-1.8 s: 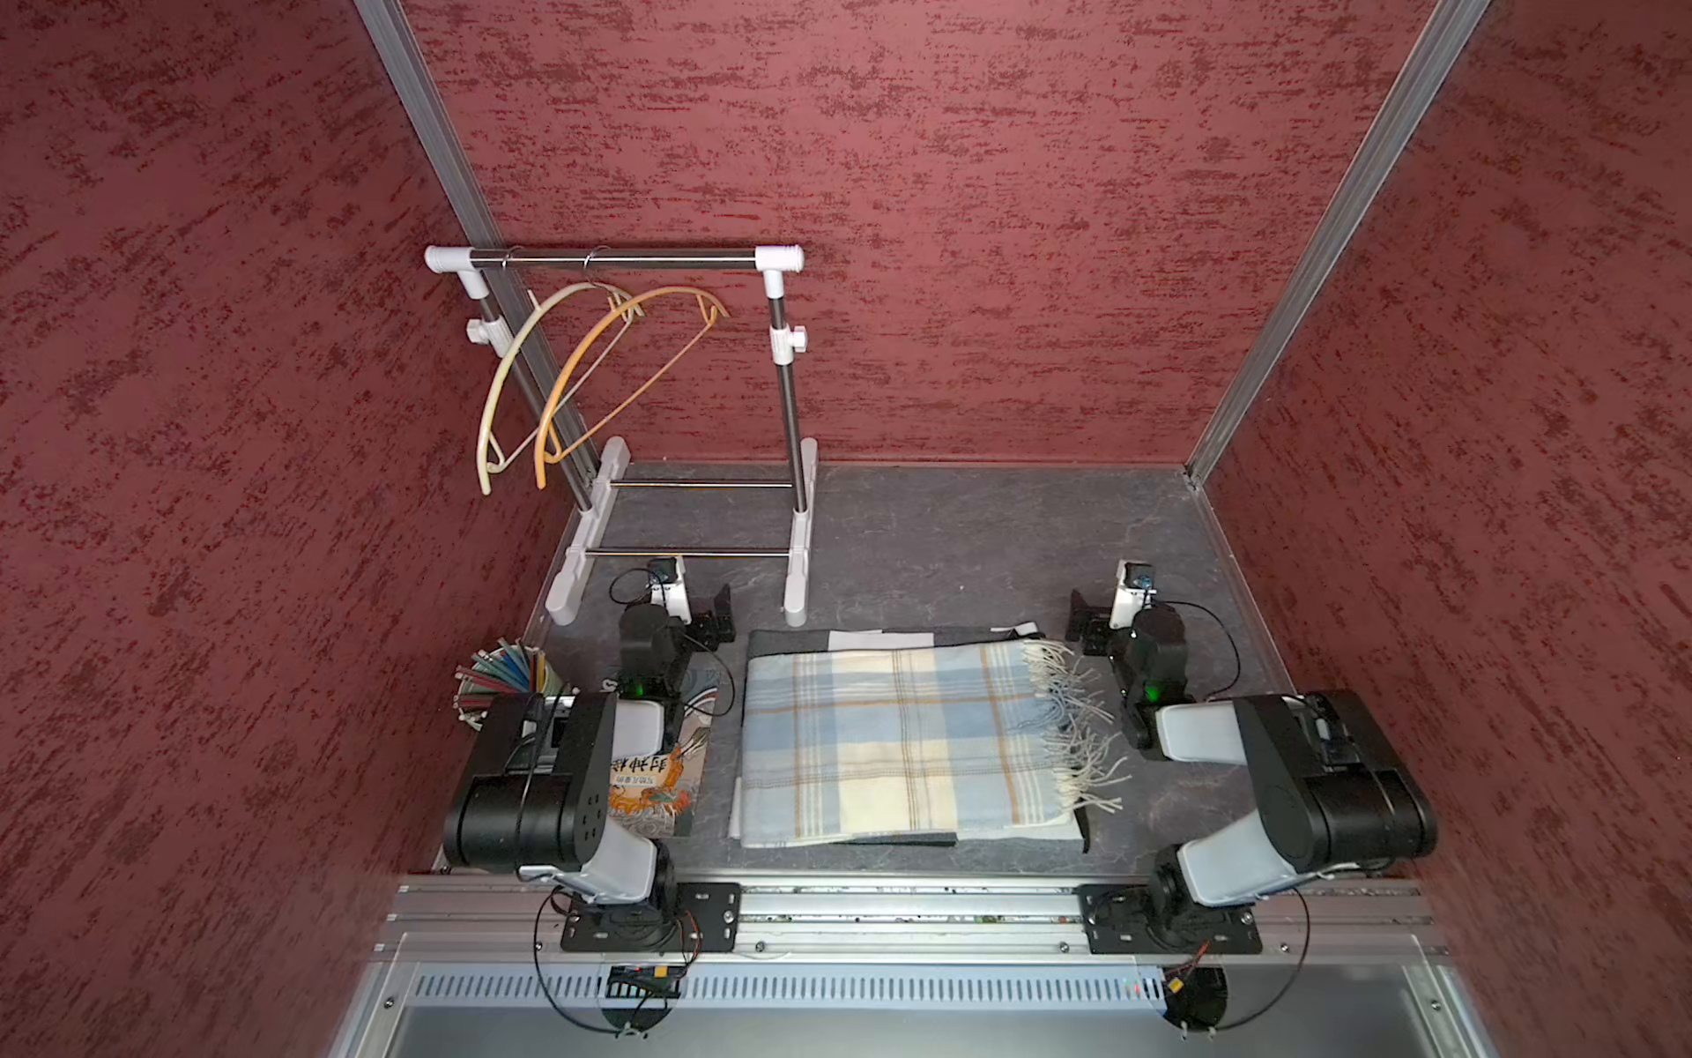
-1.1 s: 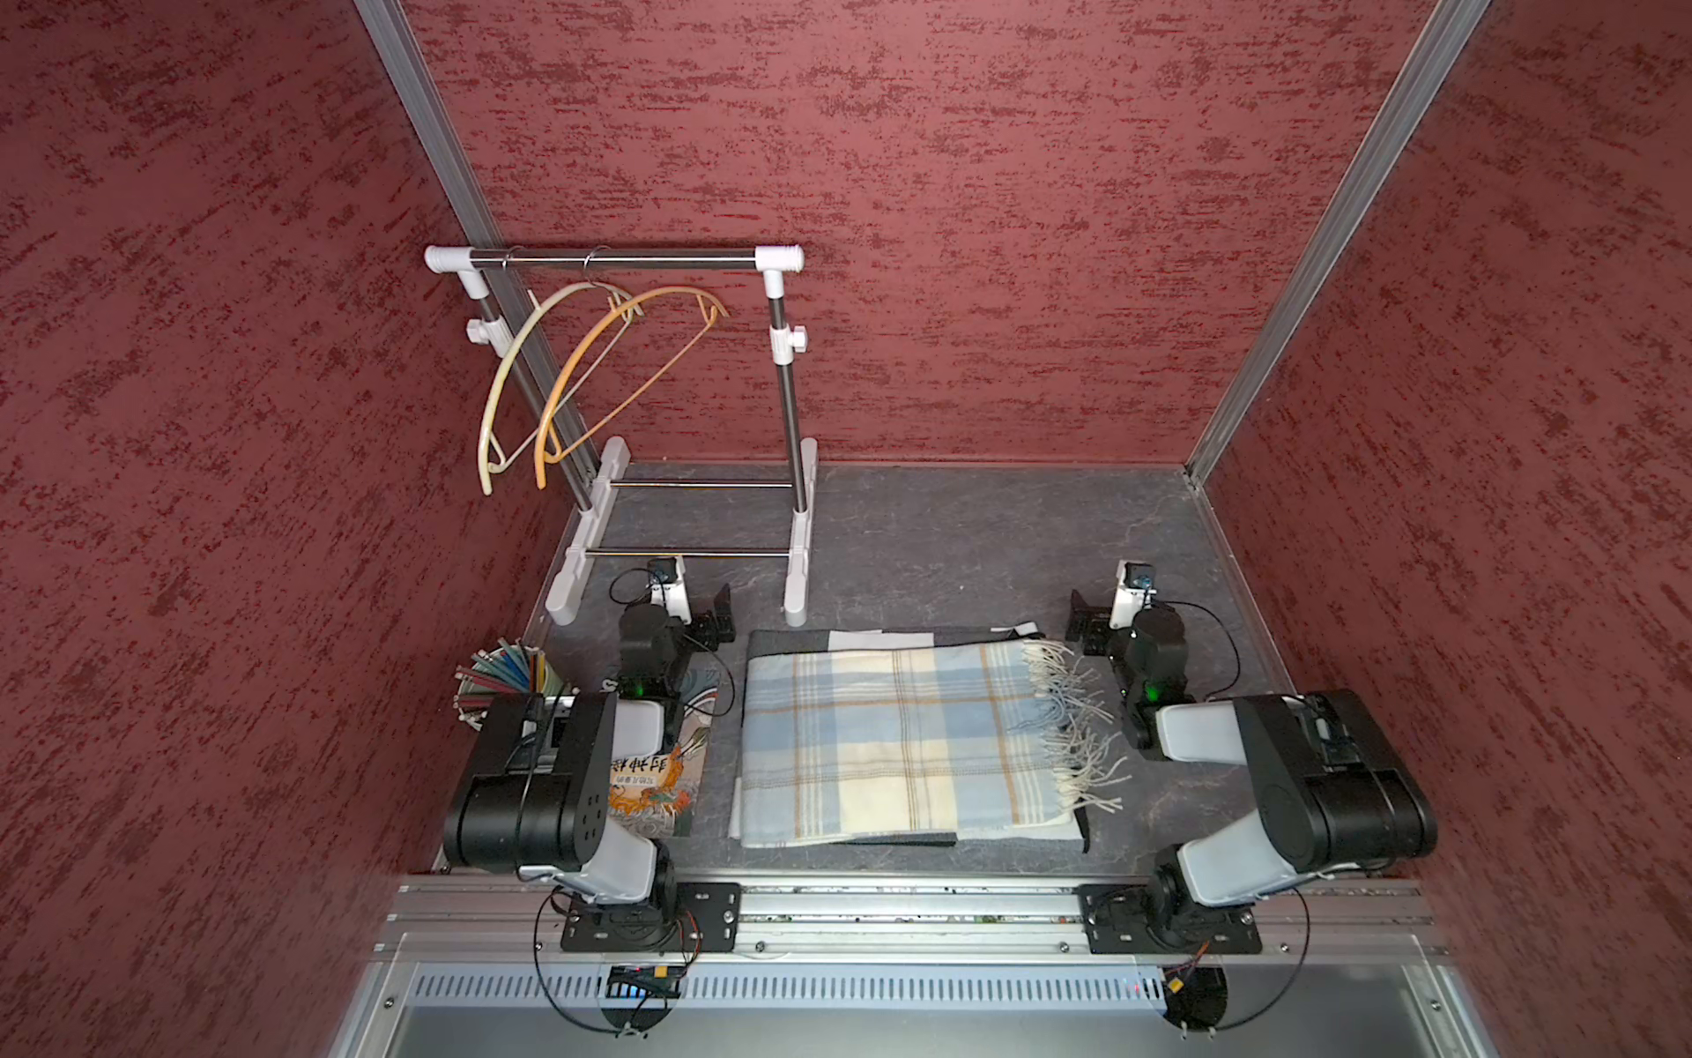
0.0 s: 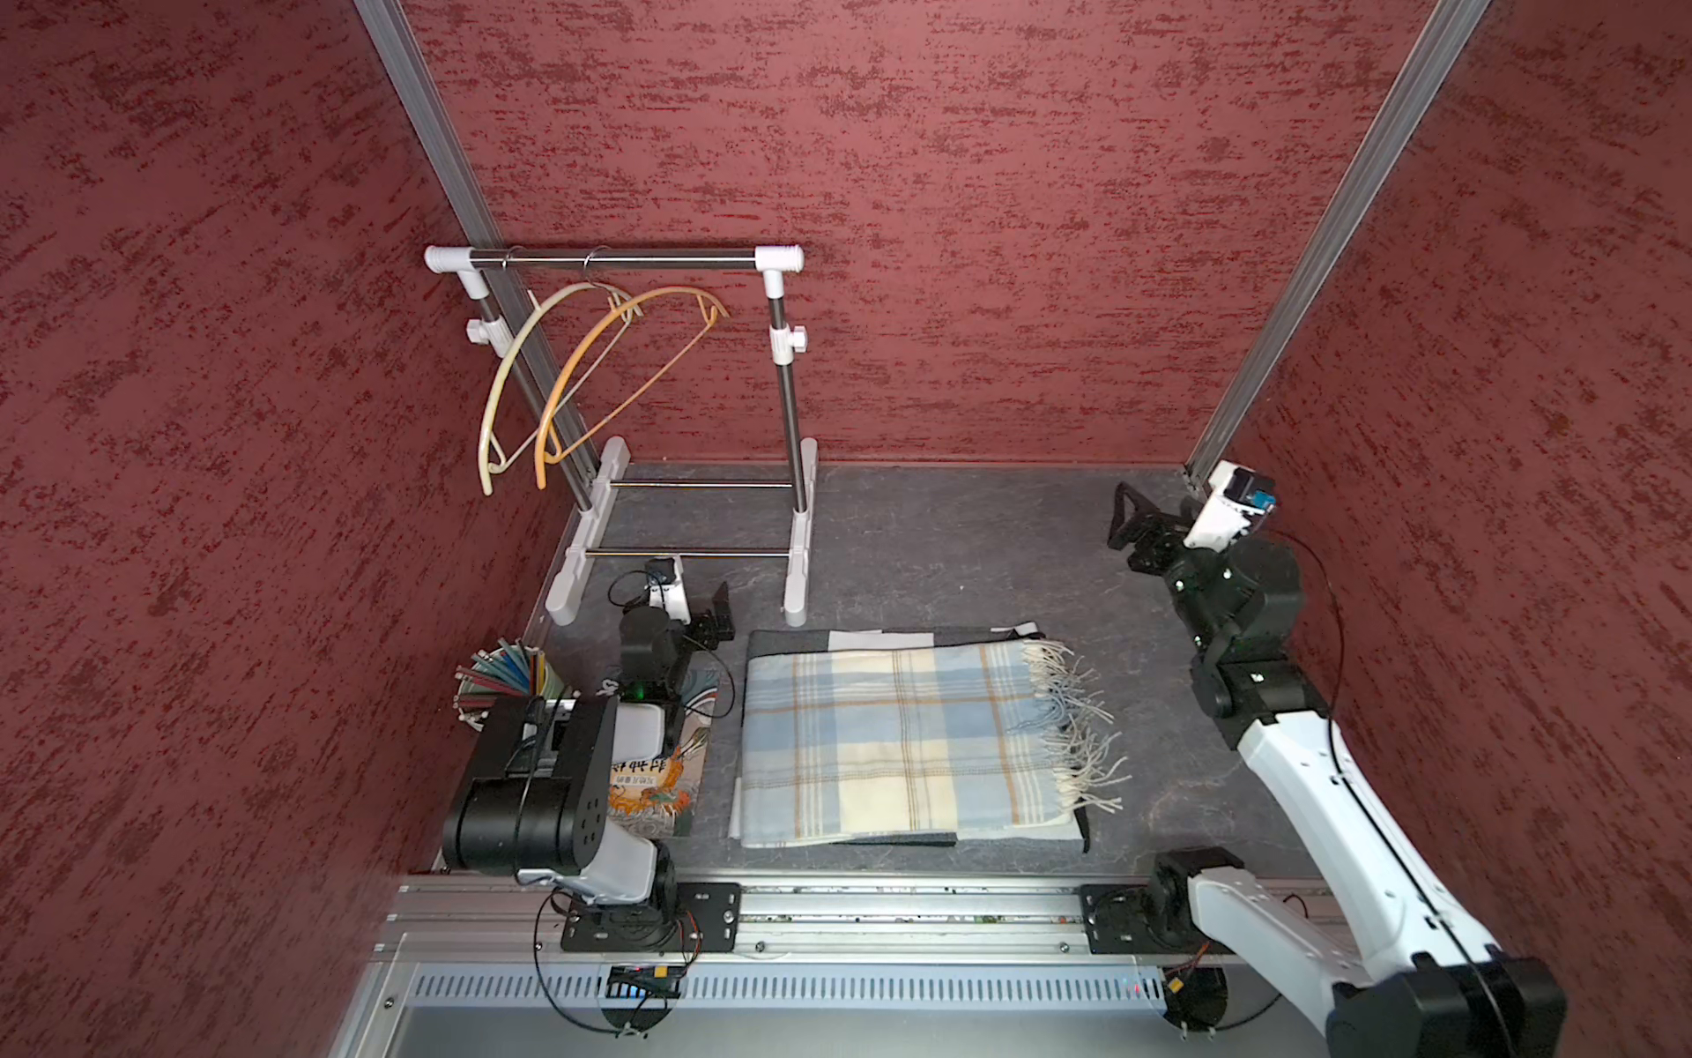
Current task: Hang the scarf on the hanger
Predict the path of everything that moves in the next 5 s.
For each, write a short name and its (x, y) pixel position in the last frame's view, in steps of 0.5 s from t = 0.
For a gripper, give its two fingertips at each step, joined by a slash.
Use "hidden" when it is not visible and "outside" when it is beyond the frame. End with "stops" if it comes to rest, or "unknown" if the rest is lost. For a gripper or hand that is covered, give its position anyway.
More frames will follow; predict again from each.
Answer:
white and steel clothes rack: (645, 426) (645, 426) (645, 426) (645, 426) (683, 426) (741, 426) (819, 426) (828, 427) stops
orange hanger: (619, 368) (619, 368) (619, 368) (619, 368) (641, 370) (691, 371) (800, 365) stops
cream hanger: (547, 368) (547, 368) (547, 368) (547, 368) (568, 373) (614, 377) (716, 373) (724, 372) (732, 370) stops
robot's left gripper: (664, 588)/(726, 586) (671, 604)/(723, 597) (663, 663)/(715, 634) (664, 670)/(715, 639) (664, 673)/(715, 641) (669, 678)/(720, 646) (699, 650)/(745, 626) (657, 410)/(718, 401) (750, 405)/(800, 402) (800, 389)/(810, 390) (807, 378)/(814, 379)
robot's right gripper: (1113, 489)/(1173, 503) (820, 573)/(868, 561) (761, 606)/(809, 600) (791, 606)/(828, 604) (805, 591)/(827, 591) (881, 594)/(903, 597) (944, 597)/(966, 601) (957, 548)/(1008, 559) (990, 562)/(1047, 570) (1006, 579)/(1062, 585) (1005, 598)/(1061, 602)

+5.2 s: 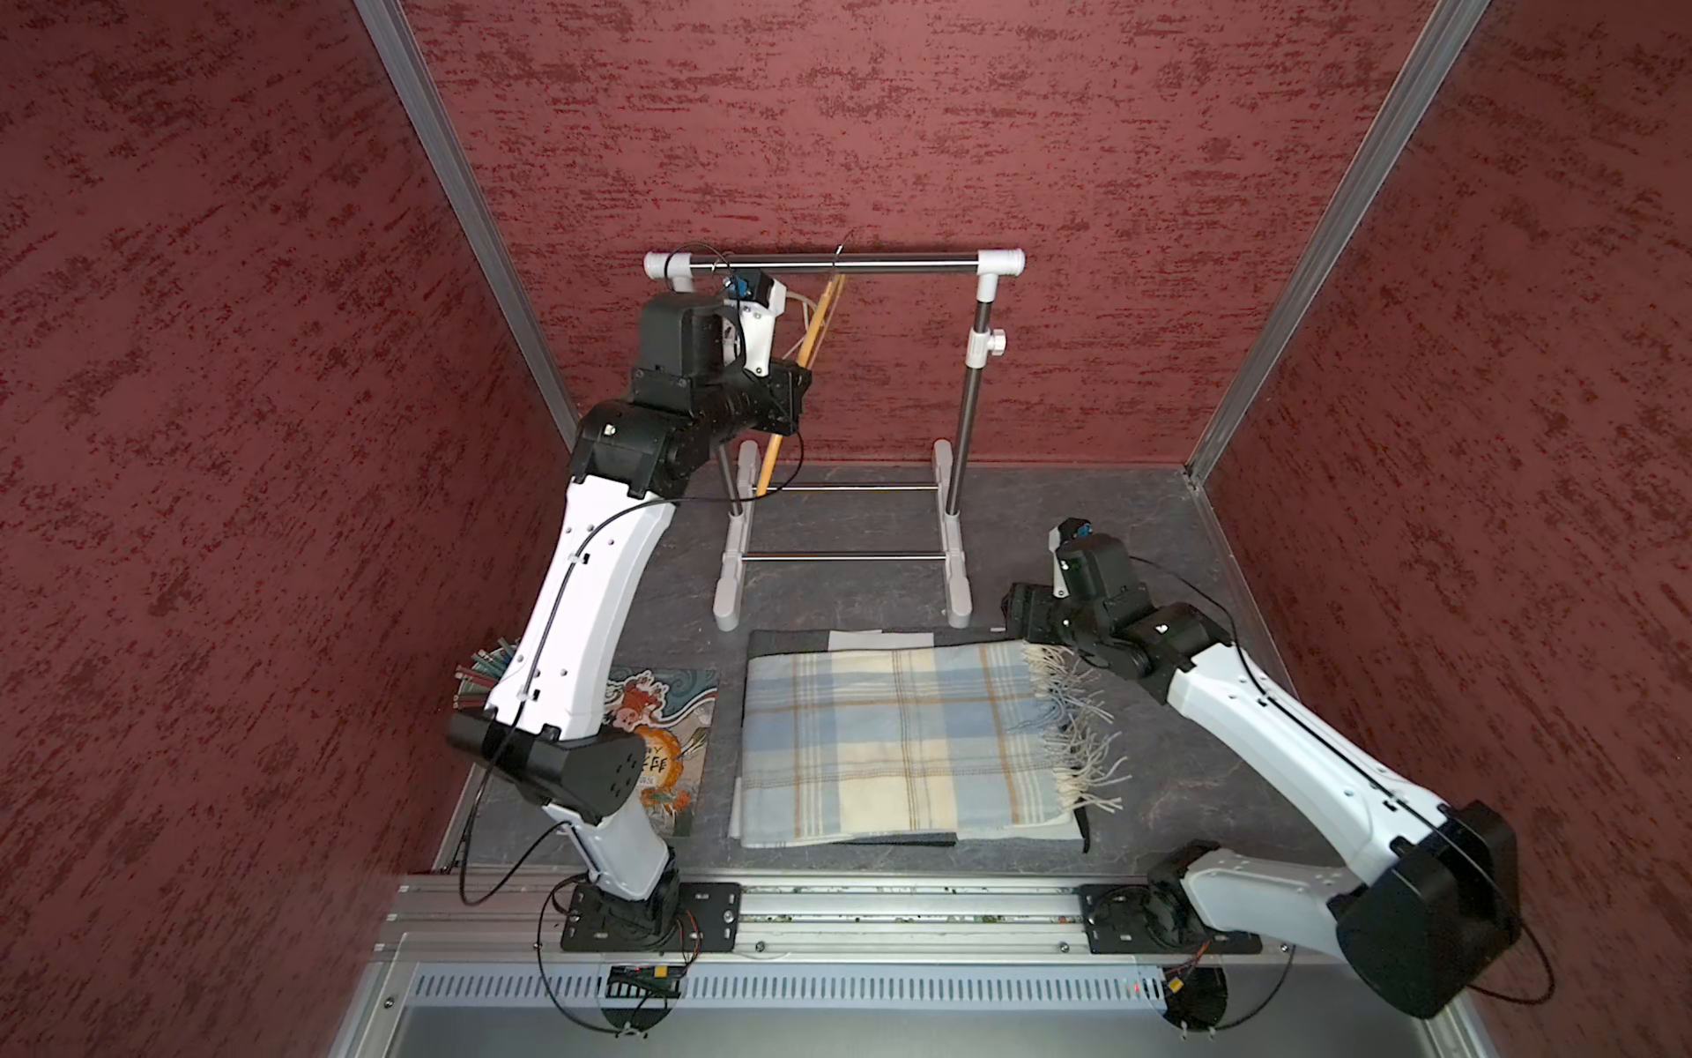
orange hanger: (804, 373) (753, 537) (672, 692) (651, 709) (666, 708) (731, 705) (796, 701) (827, 708) (801, 707) (831, 702) (822, 714)
pastel plaid fringed scarf: (917, 743) (917, 743) (917, 743) (917, 743) (921, 743) (939, 739) stops
robot's left gripper: (798, 373)/(806, 374) (745, 562)/(752, 563) (670, 691)/(678, 689) (655, 704)/(663, 701) (658, 706)/(666, 704) (702, 702)/(709, 702) (784, 714)/(789, 714) (824, 730)/(829, 731) (830, 736)/(835, 737) (868, 740)/(871, 742) (851, 749)/(856, 750)
robot's right gripper: (1005, 604)/(1060, 609) (1003, 600)/(1054, 606) (841, 736)/(888, 729) (733, 758)/(781, 744) (744, 765)/(778, 754) (790, 749)/(793, 749) (897, 705)/(898, 706) (900, 692)/(901, 693) (790, 693)/(791, 694) (831, 675)/(845, 693) (899, 655)/(914, 680)

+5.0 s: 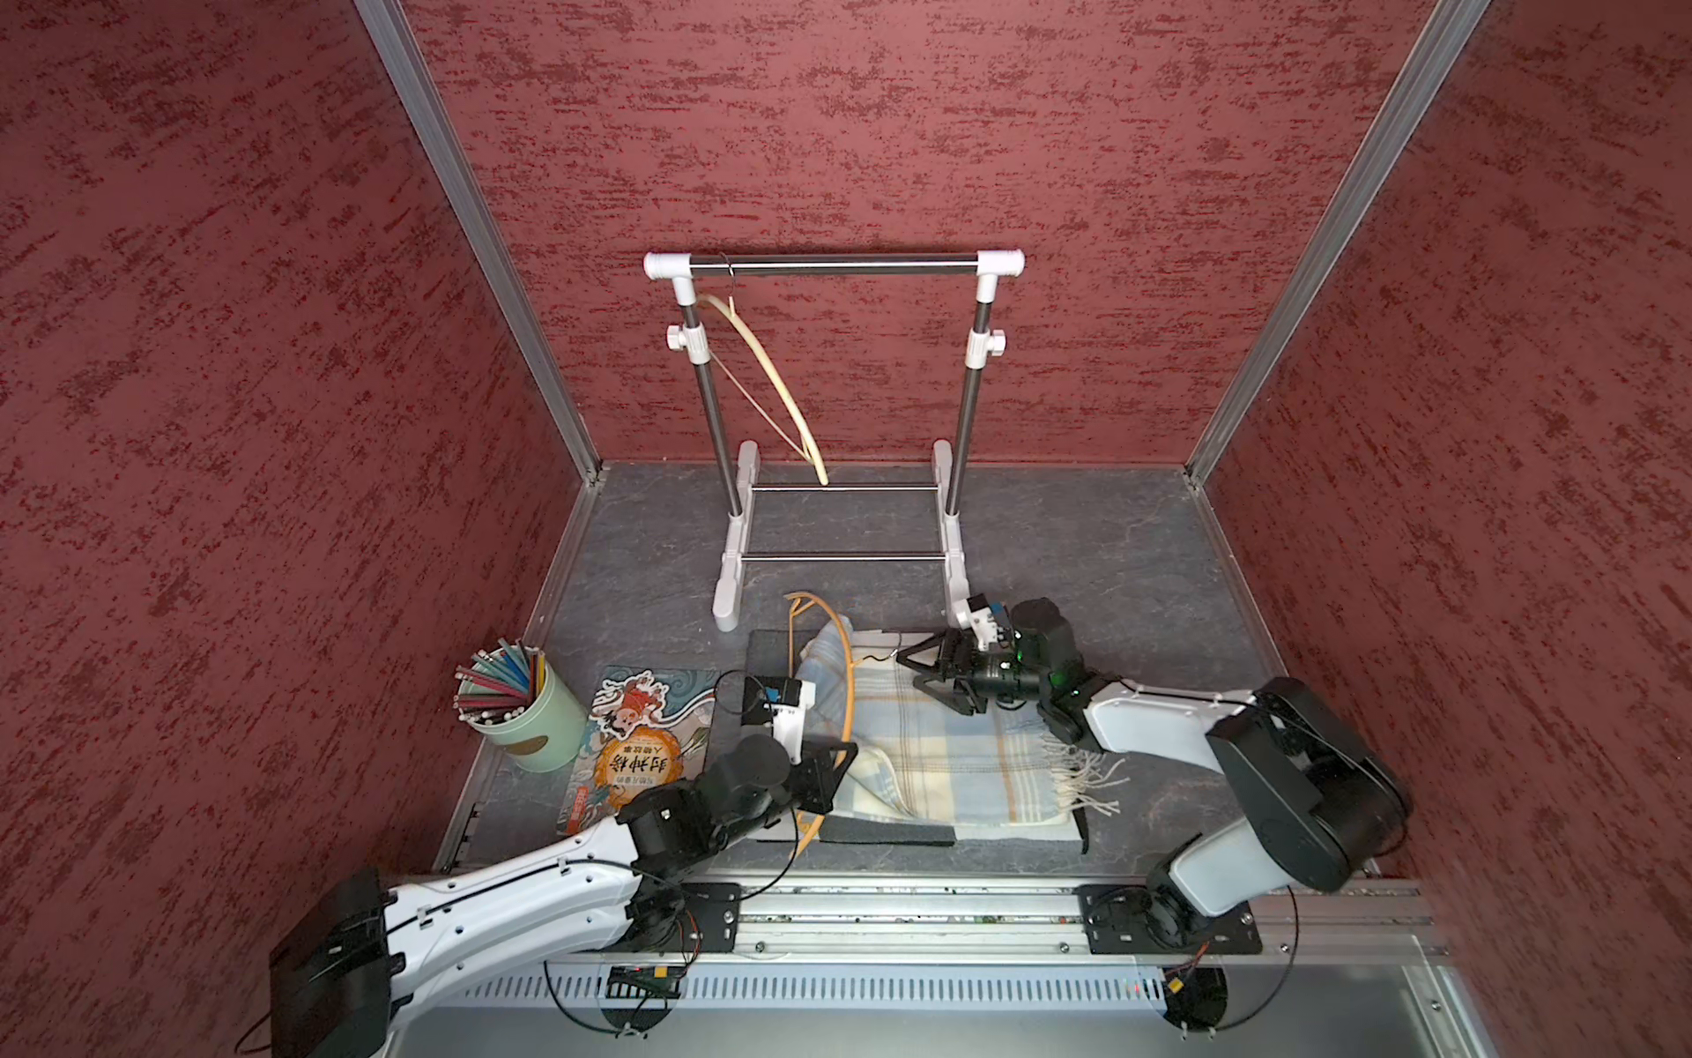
orange hanger: (822, 714) (825, 717) (814, 722) (813, 722) (823, 723) (846, 725) (859, 725) (933, 725) (954, 714) (967, 700) (979, 685)
pastel plaid fringed scarf: (949, 733) (949, 733) (949, 733) (949, 733) (947, 733) (944, 732) (944, 730) (931, 733) (931, 727) (928, 717) (926, 708)
robot's left gripper: (851, 749)/(856, 750) (858, 755)/(862, 756) (852, 759)/(856, 760) (850, 759)/(854, 759) (830, 738)/(879, 747) (767, 747)/(822, 731) (812, 711)/(814, 711) (790, 736)/(792, 736) (786, 751)/(788, 750) (776, 750)/(778, 749) (797, 748)/(798, 747)
robot's right gripper: (899, 655)/(914, 680) (881, 649)/(902, 669) (837, 703)/(852, 711) (837, 704)/(843, 707) (854, 710)/(859, 712) (868, 709)/(874, 712) (886, 707)/(892, 710) (959, 719)/(965, 722) (979, 701)/(985, 704) (984, 717)/(992, 719) (997, 666)/(1005, 669)

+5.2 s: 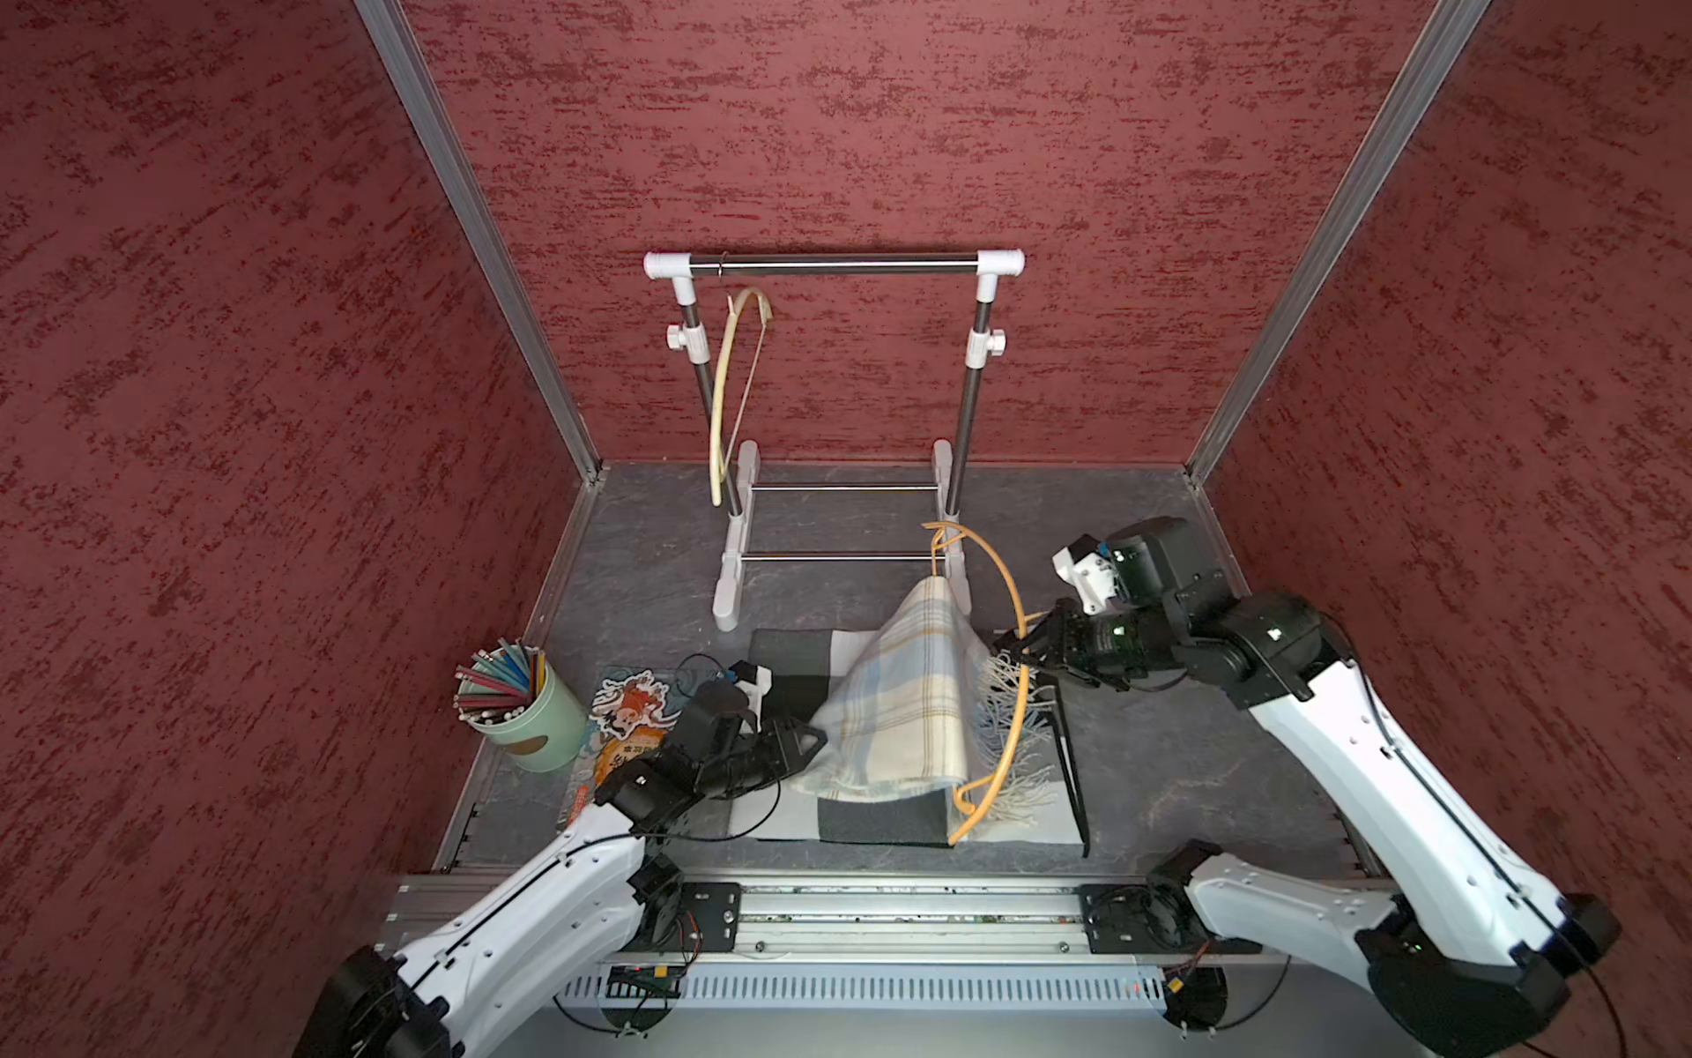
orange hanger: (984, 680) (996, 683) (1008, 686) (1013, 687) (1015, 686) (1008, 668) (996, 640) (1006, 626) (1015, 612) (1000, 590) (991, 582)
pastel plaid fringed scarf: (925, 704) (948, 711) (972, 719) (982, 721) (983, 720) (982, 707) (979, 687) (986, 664) (990, 643) (968, 633) (958, 630)
robot's left gripper: (808, 748)/(826, 739) (835, 667)/(863, 664) (999, 692)/(1038, 722) (1025, 717)/(1063, 750) (998, 697)/(1037, 726) (1060, 745)/(1064, 748) (1026, 715)/(1030, 717) (1035, 702)/(1038, 705) (1034, 688)/(1047, 702) (848, 608)/(860, 595) (890, 608)/(892, 591)
robot's right gripper: (1013, 654)/(1020, 657) (1033, 644)/(1041, 646) (1034, 644)/(1043, 647) (1042, 652)/(1050, 654) (1040, 642)/(1049, 645) (1044, 640)/(1053, 643) (1038, 601)/(1084, 603) (1009, 634)/(1021, 629) (994, 606)/(994, 607) (986, 561)/(987, 561) (973, 558)/(972, 559)

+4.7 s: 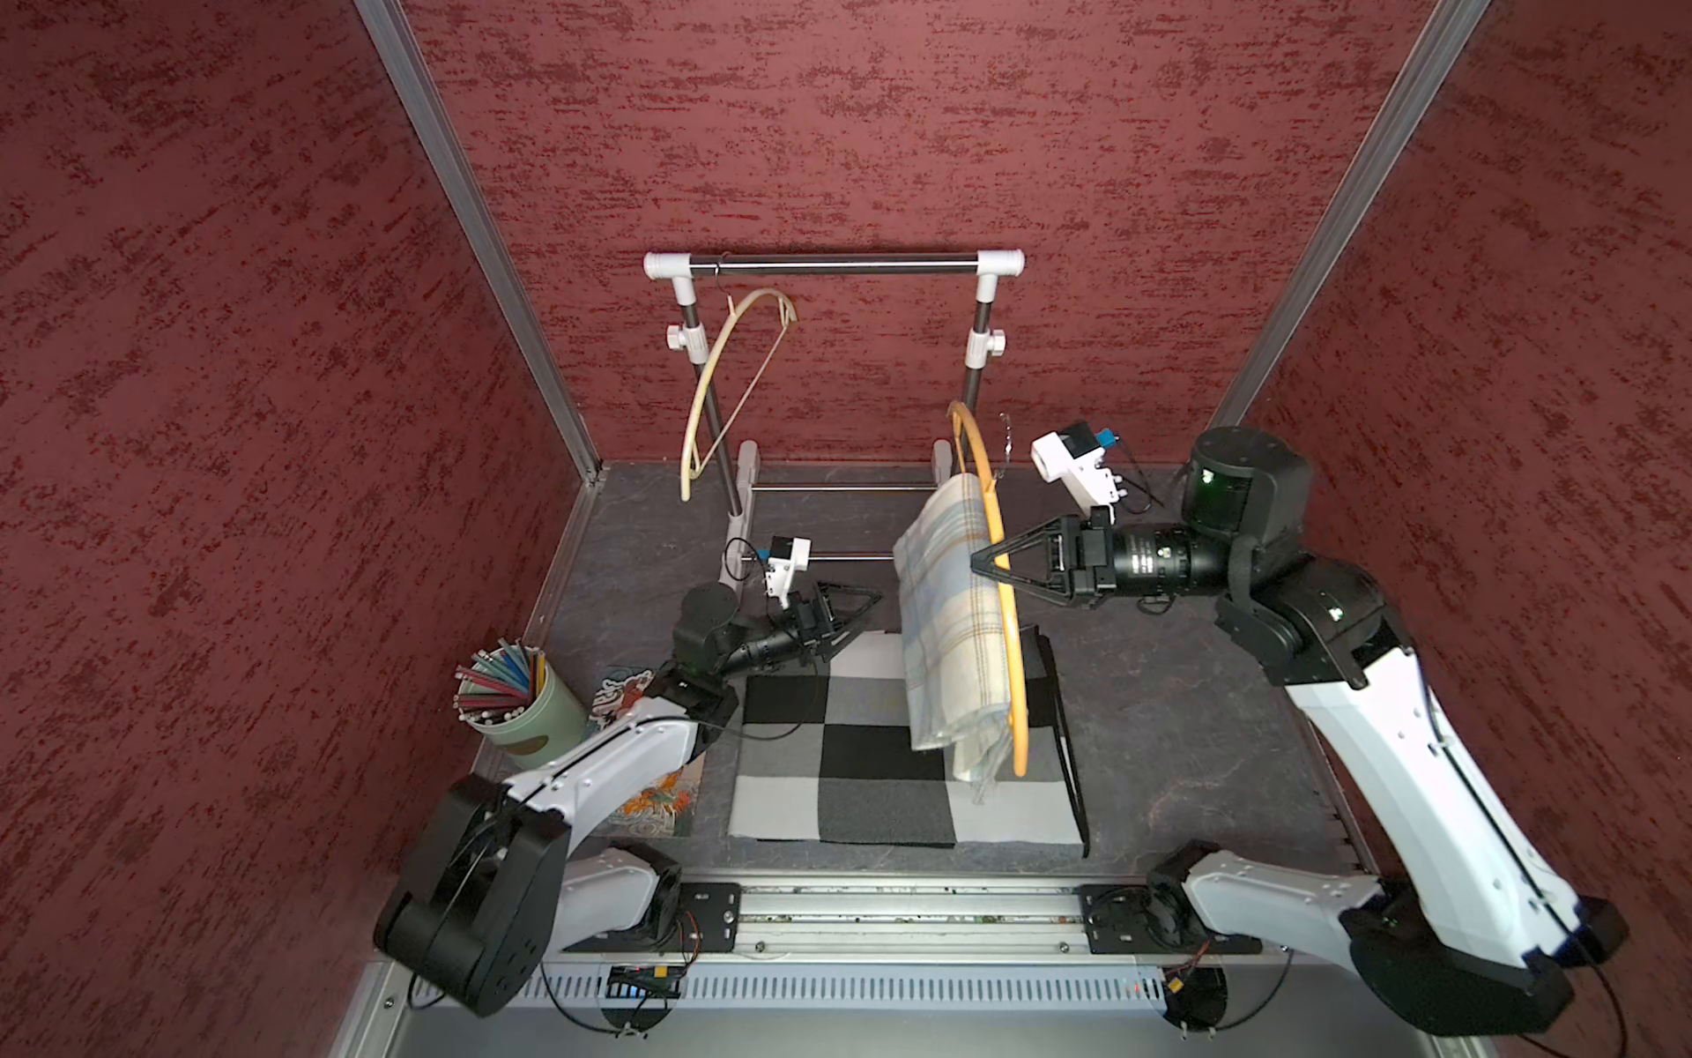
orange hanger: (994, 582) (990, 582) (986, 582) (988, 583) (979, 572) (904, 494) (847, 436) (844, 411) (858, 403) (872, 395) (877, 391)
pastel plaid fringed scarf: (960, 630) (957, 630) (953, 628) (955, 623) (950, 616) (903, 548) (861, 500) (870, 477) (885, 467) (900, 457) (903, 449)
robot's left gripper: (871, 616)/(880, 596) (904, 601)/(904, 588) (910, 588)/(910, 587) (908, 620)/(908, 619) (879, 613)/(889, 592) (790, 636)/(819, 624) (784, 671)/(814, 664) (784, 686)/(816, 679) (786, 691)/(817, 683) (786, 692)/(818, 684) (706, 570)/(769, 556)
robot's right gripper: (974, 561)/(974, 563) (972, 559)/(972, 560) (972, 559)/(971, 561) (971, 557)/(970, 559) (973, 553)/(973, 555) (889, 443)/(890, 446) (838, 379)/(840, 383) (838, 345)/(838, 349) (847, 316)/(847, 320) (843, 343)/(844, 383) (936, 475)/(956, 503)

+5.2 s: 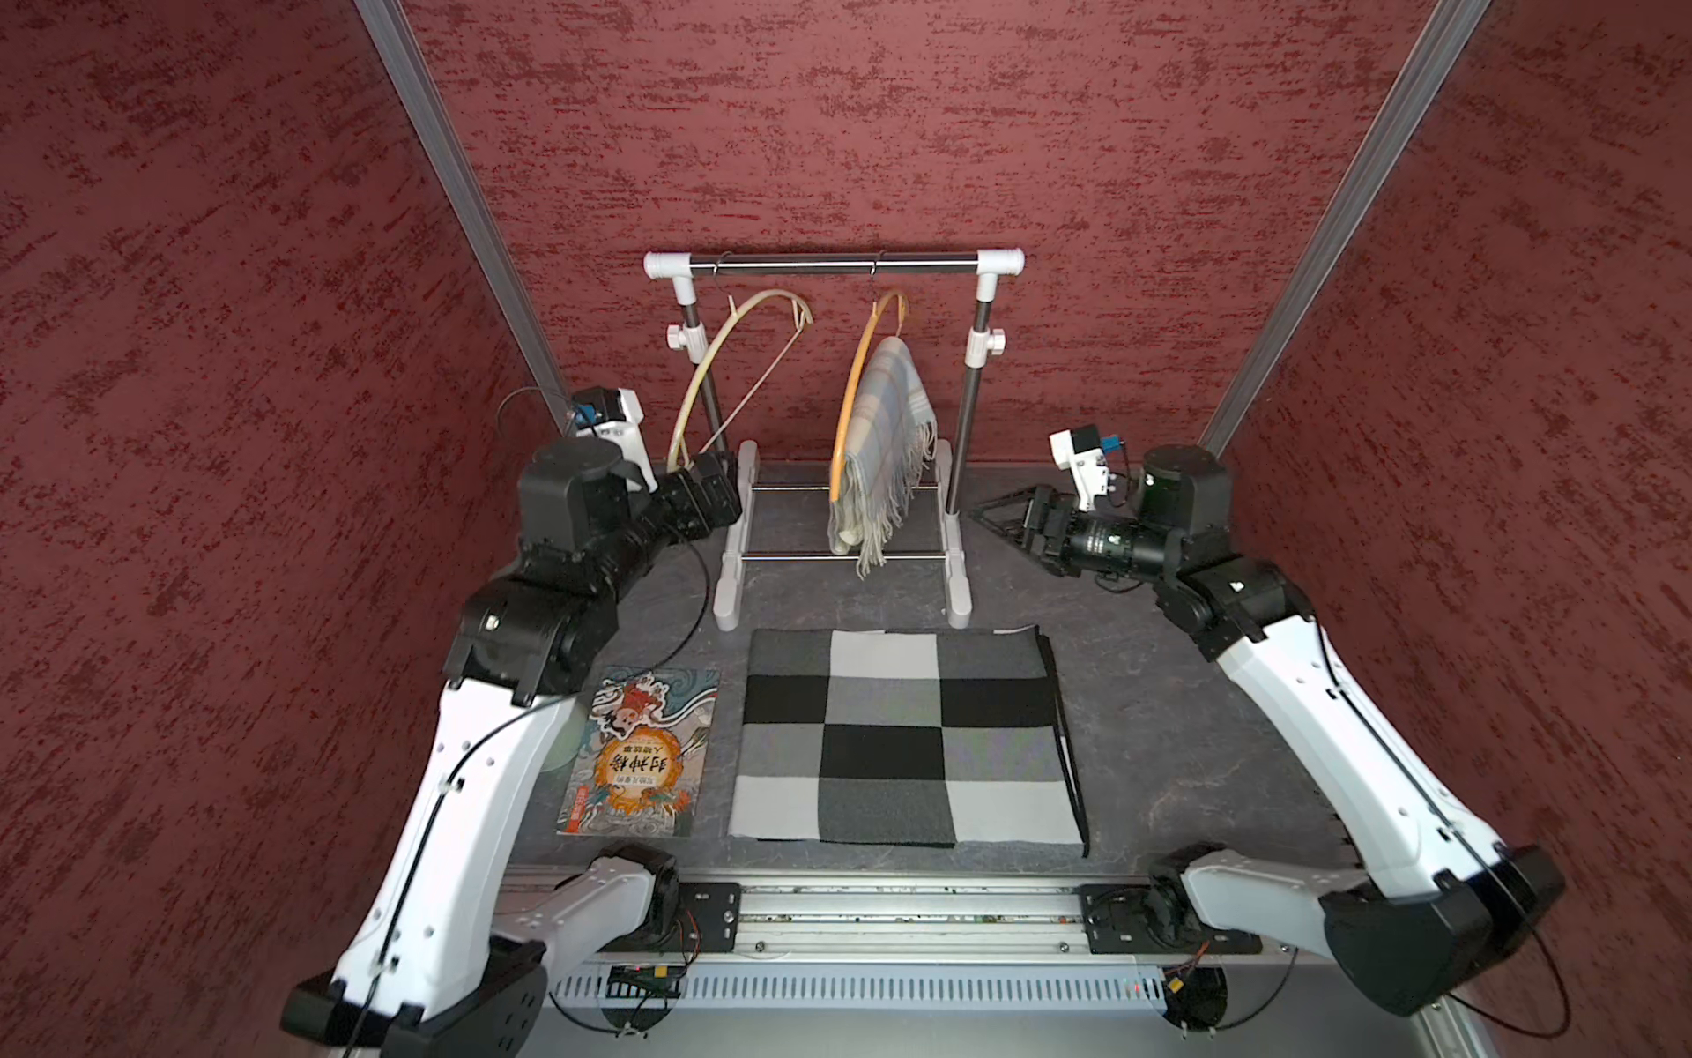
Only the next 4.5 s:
cream hanger: (732, 378) (732, 378) (740, 377) (747, 382) (744, 475) (747, 549) (750, 623) (750, 647) (749, 659) (748, 667)
robot's left gripper: (655, 478)/(732, 459) (672, 425)/(727, 418) (723, 391)/(728, 391) (721, 376)/(727, 376) (714, 523)/(719, 525) (750, 641)/(755, 643) (737, 653)/(742, 655) (733, 667)/(739, 671) stops
robot's right gripper: (970, 511)/(993, 530) (1003, 592)/(1028, 600) (1004, 614)/(1029, 624) (1005, 618)/(1030, 627) (1002, 606)/(1020, 619) (843, 514)/(876, 529) (774, 539)/(817, 555) (784, 552)/(821, 568) (800, 571)/(817, 578) (809, 577)/(810, 577)

